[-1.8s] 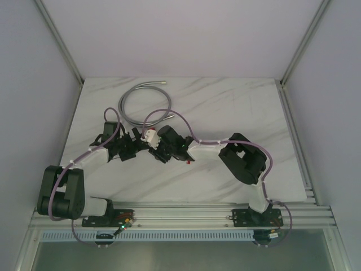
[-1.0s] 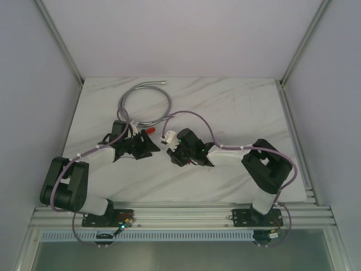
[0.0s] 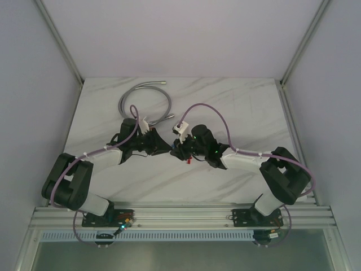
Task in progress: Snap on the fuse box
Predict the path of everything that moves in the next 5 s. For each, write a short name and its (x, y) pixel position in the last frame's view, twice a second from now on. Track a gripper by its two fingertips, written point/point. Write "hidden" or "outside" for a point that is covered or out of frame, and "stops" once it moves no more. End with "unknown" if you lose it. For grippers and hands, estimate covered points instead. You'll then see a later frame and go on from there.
orange fuse: hidden hidden hidden (168, 133) (170, 131) (172, 129) (173, 129) (177, 129) (182, 129) hidden hidden
robot's left gripper: (170, 150)/(172, 148) (171, 150)/(172, 149) (172, 148)/(172, 148) (169, 135)/(169, 135) (168, 126)/(168, 126) (171, 125)/(171, 125) (172, 125)/(172, 125) (168, 126)/(169, 125) (154, 130)/(160, 126) (153, 136)/(165, 131) (153, 141)/(166, 136)
robot's right gripper: (171, 152)/(173, 150) (170, 152)/(173, 149) (170, 150)/(172, 147) (173, 142)/(179, 138) (173, 131)/(175, 130) (173, 129)/(174, 129) (173, 129)/(173, 129) (177, 130)/(177, 130) (188, 130)/(188, 130) (194, 135)/(194, 134) (192, 135)/(193, 135)

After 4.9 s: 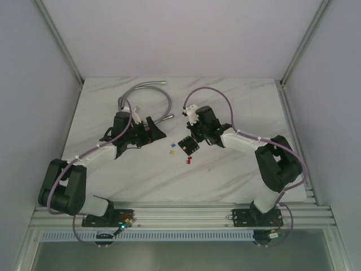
robot's right gripper: (193, 135)/(193, 135) (191, 137)/(191, 136) (191, 137)/(192, 137) (190, 138)/(191, 137) (195, 139)/(196, 139) stops

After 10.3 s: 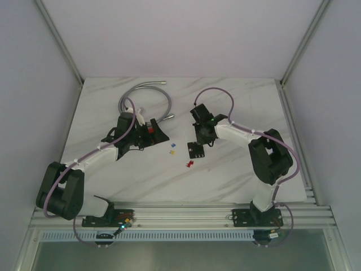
black fuse box: (196, 150) (196, 150) (196, 150) (193, 150) (189, 149) stops
robot's right gripper: (201, 144)/(202, 144) (201, 145)/(202, 145) (201, 145)/(201, 145) (201, 145)/(201, 145) (193, 142)/(194, 142) (189, 144)/(193, 143) (197, 134)/(203, 132) (196, 133)/(202, 132) (196, 133)/(201, 132) (200, 138)/(205, 137) (199, 137)/(205, 135)

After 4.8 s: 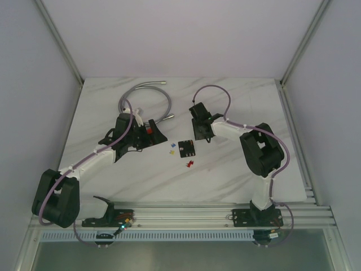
robot's left gripper: (153, 143)/(166, 139) (153, 143)/(166, 139) (153, 143)/(166, 139) (155, 143)/(168, 138) (166, 137)/(176, 132) (173, 134)/(179, 131) (175, 133)/(180, 130) (176, 134)/(180, 131) (177, 134)/(179, 132) stops
robot's right gripper: (199, 138)/(205, 137) (198, 137)/(204, 135) (198, 138)/(202, 136) (200, 140)/(203, 139) (190, 137)/(193, 135) (183, 136)/(186, 134) (179, 137)/(182, 135) (178, 136)/(181, 134) stops

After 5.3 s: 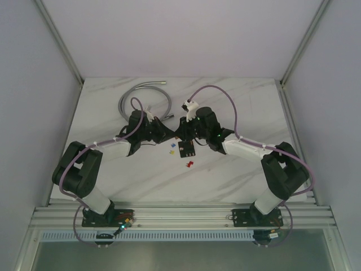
orange fuse: (177, 138) (174, 133) (169, 124) (170, 124) (170, 124) (171, 124) (179, 131) (189, 139) hidden hidden hidden
robot's left gripper: (177, 134)/(177, 134) (173, 129)/(173, 129) (168, 120)/(168, 120) (170, 120)/(170, 120) (169, 119)/(169, 119) (170, 120)/(170, 120) (169, 123)/(170, 121) (156, 134)/(163, 129) (145, 140)/(159, 134) (142, 142)/(156, 136) (141, 142)/(156, 136)
robot's right gripper: (175, 133)/(177, 132) (175, 128)/(180, 127) (170, 126)/(172, 126) (171, 124)/(172, 124) (172, 124)/(173, 124) (172, 123)/(172, 124) (174, 126)/(175, 126) (189, 136)/(190, 136) (196, 144)/(196, 144) (192, 145)/(193, 145) (193, 147)/(194, 147)

